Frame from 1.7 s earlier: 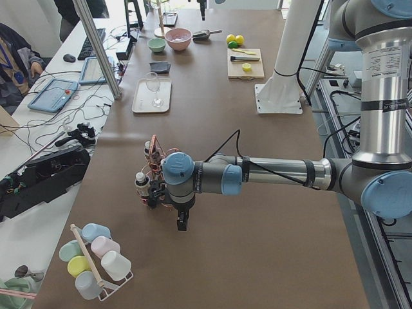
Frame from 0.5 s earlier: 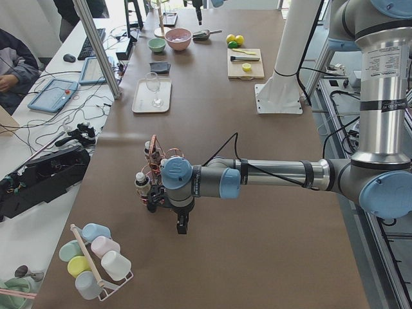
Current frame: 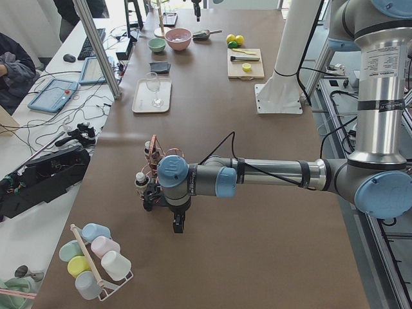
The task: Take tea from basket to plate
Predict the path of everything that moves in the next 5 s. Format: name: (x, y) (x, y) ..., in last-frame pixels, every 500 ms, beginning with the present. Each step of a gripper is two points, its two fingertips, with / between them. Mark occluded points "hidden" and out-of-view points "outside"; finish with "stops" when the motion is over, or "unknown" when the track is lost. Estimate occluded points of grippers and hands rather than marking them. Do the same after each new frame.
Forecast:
tea bottle with white cap: (153, 156) (153, 156) (153, 156) (153, 156) (153, 156) (153, 156) (153, 156) (153, 156) (153, 156) (154, 152) (155, 148)
tea bottle with white cap: (145, 188) (145, 188) (145, 188) (145, 188) (145, 188) (145, 188) (145, 188) (145, 188) (145, 188) (147, 184) (148, 180)
tea bottle with white cap: hidden hidden hidden hidden hidden (169, 173) (169, 173) (169, 173) (169, 173) (170, 168) (171, 164)
robot's left gripper: (181, 229)/(184, 205) (179, 228)/(183, 205) (172, 219)/(180, 197) (151, 192)/(172, 179) (140, 165)/(165, 163) (144, 157)/(167, 155) (139, 152)/(162, 150) (141, 150)/(163, 149) (146, 149)/(162, 148) (149, 147)/(154, 147) (150, 144)/(156, 144)
robot's right gripper: (197, 21)/(195, 15) (198, 18)/(195, 12) (201, 16)/(199, 11) (202, 15)/(201, 11) (201, 13)/(200, 8) (200, 12)/(200, 8) (200, 12)/(200, 7) (201, 12)/(201, 7) (201, 12)/(200, 7) (201, 14)/(198, 9) (201, 17)/(197, 13)

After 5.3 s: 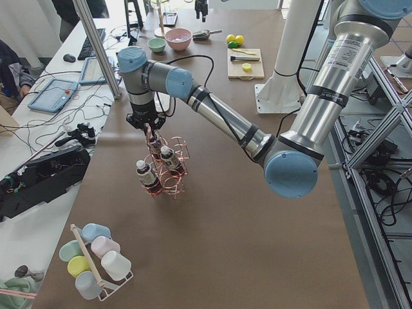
copper wire basket: (165, 165) (168, 152) (172, 143) (175, 134) (178, 125) (182, 112) (193, 100) (204, 88) (209, 82) (209, 82) (211, 85)
tea bottle with white cap: (155, 145) (157, 136) (160, 127) (164, 120) (169, 110) (177, 97) (186, 86) (194, 76) (198, 70) (198, 70) (201, 72)
tea bottle with white cap: (149, 177) (154, 166) (159, 156) (163, 148) (166, 136) (167, 120) (181, 109) (194, 99) (200, 92) stops
tea bottle with white cap: (172, 161) (175, 149) (179, 140) (183, 133) (186, 123) (189, 110) (200, 98) (211, 86) (215, 79) (215, 80) (217, 82)
robot's left gripper: (148, 135)/(153, 135) (152, 123)/(157, 122) (158, 114)/(164, 113) (168, 112)/(172, 110) (166, 92)/(171, 92) (176, 79)/(181, 79) (185, 64)/(190, 64) (193, 53)/(198, 53) (202, 51)/(206, 51) (207, 53)/(211, 53) (209, 55)/(213, 56)
robot's right gripper: (202, 23)/(197, 19) (200, 26)/(193, 23) (197, 28)/(191, 23) (198, 29)/(192, 24) (200, 29)/(194, 25) (200, 29)/(194, 25) (200, 29)/(194, 25) (200, 29)/(194, 25) (200, 29)/(194, 25) (202, 37)/(194, 33) (202, 41)/(193, 39)

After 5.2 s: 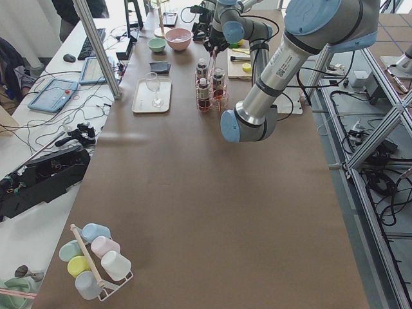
tea bottle with white cap: (202, 73) (209, 76) (209, 76) (209, 76) (209, 76) (209, 76) (208, 75) (207, 74) (206, 72) (207, 65) (201, 54)
robot's right gripper: (203, 44)/(193, 42) (207, 51)/(195, 49) (212, 56)/(200, 54) (216, 61)/(204, 58) (215, 63)/(204, 60) (212, 65)/(202, 62) (209, 67)/(202, 64) (207, 66)/(202, 64) (204, 61)/(200, 60) (207, 53)/(202, 51) (200, 38)/(196, 37)

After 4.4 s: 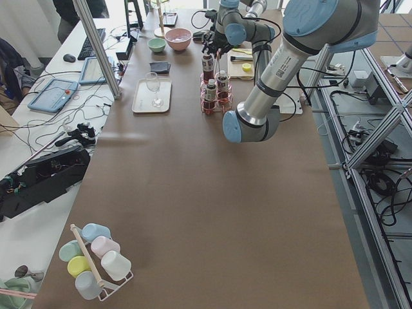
copper wire basket: (216, 89) (216, 89) (216, 88) (216, 88) (215, 87) (214, 89) (212, 96) (210, 102) (202, 114) (189, 131) (177, 148)
tea bottle with white cap: (208, 67) (202, 56) (192, 52) (177, 58) (162, 63) (153, 68) (152, 72) (152, 75) stops
tea bottle with white cap: (210, 96) (210, 96) (210, 96) (210, 96) (209, 95) (208, 98) (205, 105) (203, 112) (194, 124) (179, 141) (165, 158)
tea bottle with white cap: (223, 87) (223, 87) (223, 87) (222, 86) (222, 85) (221, 87) (219, 94) (217, 100) (209, 112) (197, 129) (185, 146)
robot's left gripper: (215, 59)/(219, 59) (215, 59)/(219, 59) (215, 59)/(219, 59) (215, 59)/(219, 59) (214, 59)/(218, 59) (211, 58)/(216, 58) (204, 58)/(209, 58) (202, 68)/(207, 68) (200, 80)/(205, 81) (190, 96)/(195, 97) (172, 117)/(177, 118)
robot's right gripper: (206, 54)/(202, 53) (202, 42)/(198, 40) (191, 32)/(187, 31) (170, 40)/(166, 38) (153, 51)/(150, 48) (143, 53)/(141, 50) (142, 58)/(140, 55) (145, 65)/(143, 62) (144, 66)/(141, 62) (146, 67)/(140, 59) (146, 65)/(140, 56)

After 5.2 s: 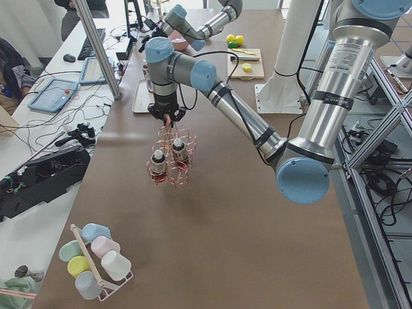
copper wire basket: (171, 155) (169, 168) (162, 175) (151, 179) (143, 186) (134, 193) (141, 195) (149, 191) (153, 185) (156, 180) (157, 176)
tea bottle with white cap: (158, 165) (154, 180) (144, 188) (132, 194) (121, 201) (109, 207) (120, 212) (132, 210) (137, 204) (141, 197) (142, 192)
tea bottle with white cap: (180, 153) (176, 166) (168, 173) (159, 176) (150, 183) (141, 190) (148, 192) (158, 188) (162, 183) (165, 177) (167, 173)
robot's left gripper: (166, 127)/(171, 128) (151, 148)/(157, 149) (140, 160)/(146, 161) (129, 152)/(135, 153) (123, 156)/(129, 157) (116, 169)/(123, 170) (117, 169)/(124, 169) (121, 167)/(127, 167) (130, 160)/(136, 160) (134, 161)/(140, 161) (135, 159)/(141, 159)
robot's right gripper: (145, 59)/(138, 51) (150, 44)/(144, 37) (168, 33)/(162, 26) (176, 12)/(171, 7) (191, 7)/(189, 3) (204, 10)/(201, 5) (206, 12)/(205, 7) (206, 13)/(206, 8) (207, 12)/(206, 7) (207, 12)/(207, 7) (207, 8)/(208, 3)

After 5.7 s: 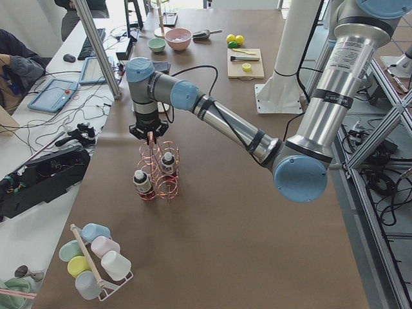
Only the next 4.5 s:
copper wire basket: (158, 169) (166, 165) (166, 166) (167, 167) stops
tea bottle with white cap: (144, 185) (157, 182) (153, 181) (149, 181) (148, 182) (149, 181) (149, 181) hidden hidden hidden
robot's left gripper: (149, 144)/(155, 144) (154, 142)/(160, 141) (154, 143)/(160, 142) (151, 143)/(157, 143) (153, 143)/(160, 143) (148, 141)/(169, 140) (143, 158)/(168, 151) (153, 220)/(175, 198) (152, 234)/(164, 207) (150, 226)/(157, 202)

